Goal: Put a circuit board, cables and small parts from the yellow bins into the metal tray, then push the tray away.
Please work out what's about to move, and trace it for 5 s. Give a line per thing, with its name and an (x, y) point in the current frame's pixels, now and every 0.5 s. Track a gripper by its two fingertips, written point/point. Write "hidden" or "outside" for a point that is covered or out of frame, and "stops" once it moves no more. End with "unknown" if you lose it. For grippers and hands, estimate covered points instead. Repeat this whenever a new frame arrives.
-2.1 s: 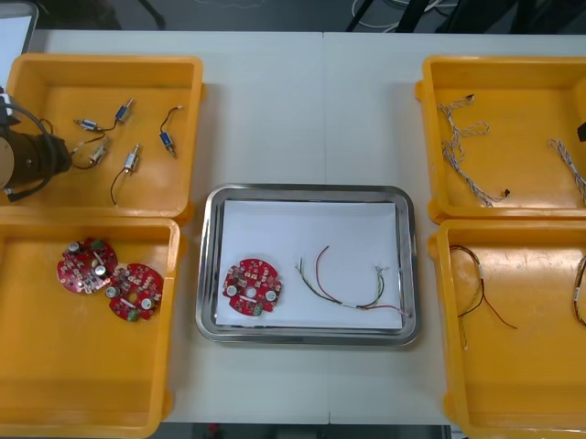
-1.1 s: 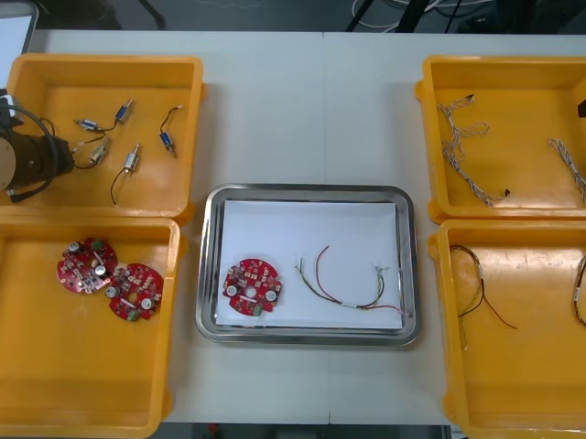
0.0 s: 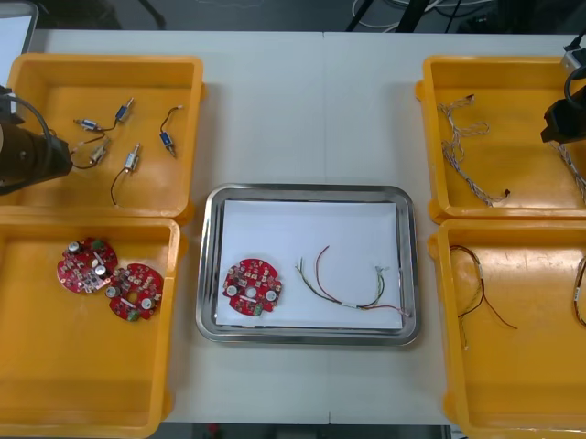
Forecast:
small silver motor with black lead: (60, 146) (63, 149) (65, 151) (66, 152) (65, 153) (64, 154) (63, 154) (63, 154) (55, 160) (38, 154) (33, 142)
grey cable bundle: (572, 171) (572, 171) (572, 171) (572, 171) (572, 171) (572, 170) (570, 169) (565, 169) (551, 164) (534, 156) (521, 154)
robot's left gripper: (59, 172)/(56, 173) (65, 169)/(63, 170) (67, 173)/(65, 174) (79, 169)/(53, 178) (78, 169)/(51, 177) (68, 162)/(41, 171) (77, 164)/(50, 172) (72, 165)/(64, 167) (64, 172)/(56, 174) (47, 166)/(39, 168) (45, 154)/(35, 155)
robot's right gripper: (543, 140)/(571, 135) (551, 142)/(581, 137) (549, 146)/(577, 144) (540, 152)/(568, 150) (540, 152)/(568, 151) (541, 152)/(568, 151) (554, 153)/(555, 153) (549, 148)/(549, 148) (534, 138)/(535, 138) (516, 132)/(516, 132) (503, 128)/(504, 128)

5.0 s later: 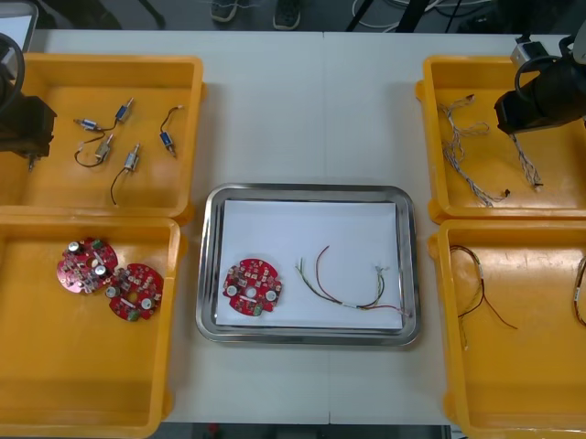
small silver motor with black lead: (33, 142) (105, 147) (195, 172) hidden hidden hidden hidden (244, 217) stops
grey cable bundle: (521, 154) (515, 155) (515, 155) (515, 155) (515, 155) (515, 155) (515, 155) (515, 155) (514, 153) (512, 149) (533, 140)
robot's left gripper: (45, 154)/(35, 155) (120, 153)/(110, 153) (206, 181)/(197, 180) (255, 215)/(246, 214) (258, 227)/(250, 226) (251, 226)/(241, 226) (264, 227)/(236, 226) (245, 201)/(214, 203) (191, 161)/(159, 168) (141, 146)/(108, 149) (106, 138)/(75, 138)
robot's right gripper: (503, 128)/(504, 128) (493, 138)/(519, 134) (509, 137)/(535, 133) (510, 138)/(535, 132) (511, 143)/(535, 135) (510, 150)/(534, 142) (505, 152)/(529, 146) (493, 151)/(516, 145) (497, 155)/(509, 153) (503, 152)/(503, 152) (528, 130)/(528, 130)

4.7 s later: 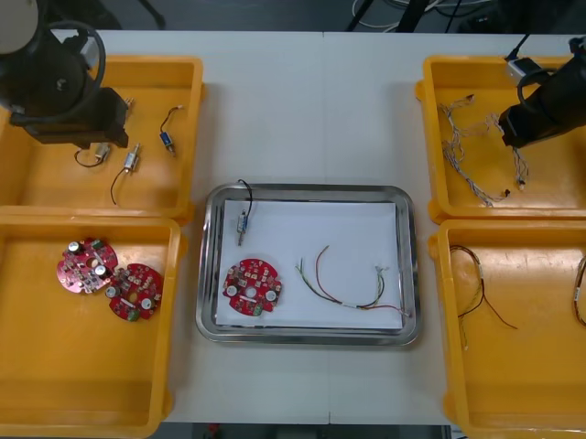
grey cable bundle: (512, 148) (547, 135) (557, 126) (512, 141) (437, 189) (385, 223) (368, 225) (353, 228) (349, 225) stops
robot's left gripper: (123, 145)/(91, 147) (97, 126)/(67, 129) (93, 133)/(65, 131) (104, 156)/(77, 154) (109, 155)/(83, 153) (115, 157)/(89, 154) (117, 155)/(91, 152) (122, 155)/(97, 152) (119, 154)/(104, 152) (115, 154)/(107, 152) (104, 161)/(97, 160)
robot's right gripper: (504, 144)/(505, 144) (548, 123)/(548, 123) (560, 126)/(560, 125) (503, 139)/(504, 138) (436, 191)/(436, 190) (382, 230)/(383, 230) (362, 228)/(362, 227) (349, 226)/(349, 225) (345, 243)/(346, 216) (342, 249)/(343, 220) (360, 253)/(362, 224)

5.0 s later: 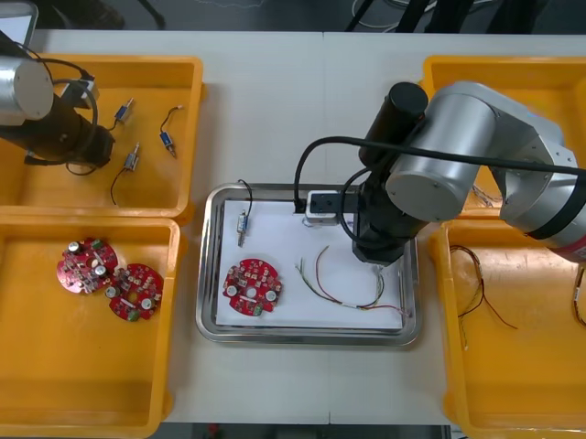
small silver motor with black lead: (90, 157) (71, 154) (58, 143) (72, 136) (143, 147) hidden hidden hidden hidden (256, 229) (256, 229)
robot's left gripper: (104, 161)/(97, 160) (90, 161)/(82, 160) (73, 148)/(64, 146) (84, 135)/(75, 132) (160, 148)/(150, 147) (244, 177)/(234, 176) (278, 216)/(269, 215) (274, 223)/(266, 222) (273, 223)/(265, 222) (285, 223)/(256, 222) (293, 222)/(263, 220)
robot's right gripper: (360, 253)/(362, 224) (381, 225)/(387, 196) (397, 202)/(413, 173) (450, 190)/(477, 170) (519, 202)/(553, 191) (573, 222)/outside outside stops

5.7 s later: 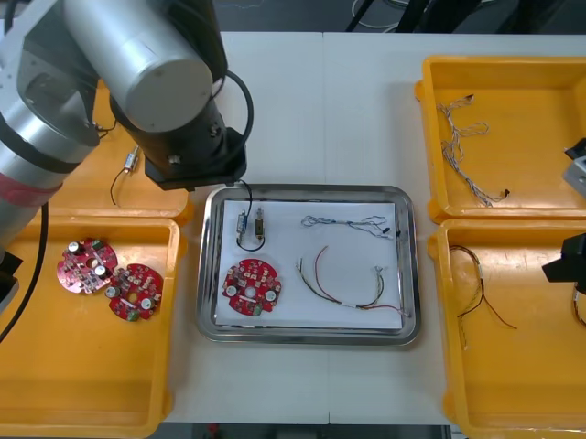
small silver motor with black lead: (244, 217) (244, 217) (244, 217) (244, 217) (244, 217) (244, 217) (244, 217) (244, 217) (242, 215) (238, 211) (233, 207)
small silver motor with black lead: (256, 229) (256, 229) (256, 229) (256, 229) (256, 229) (256, 229) (256, 229) (256, 229) (255, 227) (251, 223) (248, 219)
grey cable bundle: (349, 225) (349, 225) (349, 225) (349, 225) (349, 225) (349, 225) (349, 225) (349, 225) (347, 222) (343, 215) (339, 208)
metal tray with white liner: (308, 264) (308, 264) (308, 264) (308, 264) (308, 264) (308, 264) (308, 264) (308, 264) (307, 262) (304, 255) (302, 247)
round red circuit board: (252, 287) (252, 287) (252, 287) (252, 287) (252, 287) (252, 287) (252, 287) (252, 287) (251, 285) (249, 280) (247, 275)
multicoloured wire harness: (346, 287) (346, 287) (346, 287) (346, 287) (346, 287) (346, 287) (346, 287) (346, 287) (345, 284) (343, 276) (341, 268)
robot's left gripper: (229, 182)/(195, 187) (165, 165)/(132, 166) (85, 176)/(50, 179) (45, 220)/(8, 227) (16, 244)/outside (24, 243)/outside stops
robot's right gripper: (544, 272)/(577, 260) (449, 272)/(470, 247) (369, 301)/(383, 267) (326, 330)/(329, 294) (315, 346)/(314, 311) (315, 350)/(314, 316) (309, 360)/(309, 327) (307, 359)/(307, 327) (304, 352)/(304, 329) (304, 342)/(304, 332) (296, 334)/(295, 324)

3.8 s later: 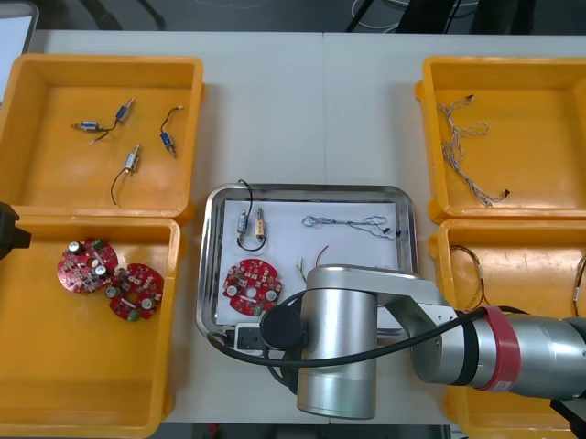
small silver motor with black lead: (244, 217) (239, 213) (235, 209) (231, 205) (237, 180) (243, 155) (248, 130) (248, 112) (247, 94) (252, 83) (256, 73)
small silver motor with black lead: (256, 229) (253, 225) (249, 221) (245, 217) (251, 191) (256, 165) (262, 140) (260, 123) (259, 105) (263, 94) (267, 84)
grey cable bundle: (349, 225) (345, 218) (340, 211) (336, 204) (339, 181) (342, 158) (346, 139) hidden hidden hidden (349, 88)
metal tray with white liner: (308, 264) (305, 257) (303, 250) (300, 243) (304, 217) (308, 191) (312, 165) (309, 147) (306, 128) (308, 118) (310, 108)
round red circuit board: (252, 287) (250, 282) (248, 277) (245, 273) (250, 244) (255, 216) (259, 188) (256, 168) (254, 147) (256, 135) (259, 123)
multicoloured wire harness: (346, 287) (344, 279) (342, 271) (340, 263) (343, 237) (345, 211) (347, 186) (344, 168) (342, 149) (343, 139) (344, 129)
robot's right gripper: (304, 359)/(305, 327) (304, 343)/(304, 332) (292, 340)/(292, 329) (302, 320)/(301, 310) (307, 295)/(307, 286) (310, 268)/(309, 259) (310, 235)/(310, 226) (309, 211)/(309, 203) (300, 194)/(300, 186) (305, 182)/(305, 174) (303, 168)/(303, 161)

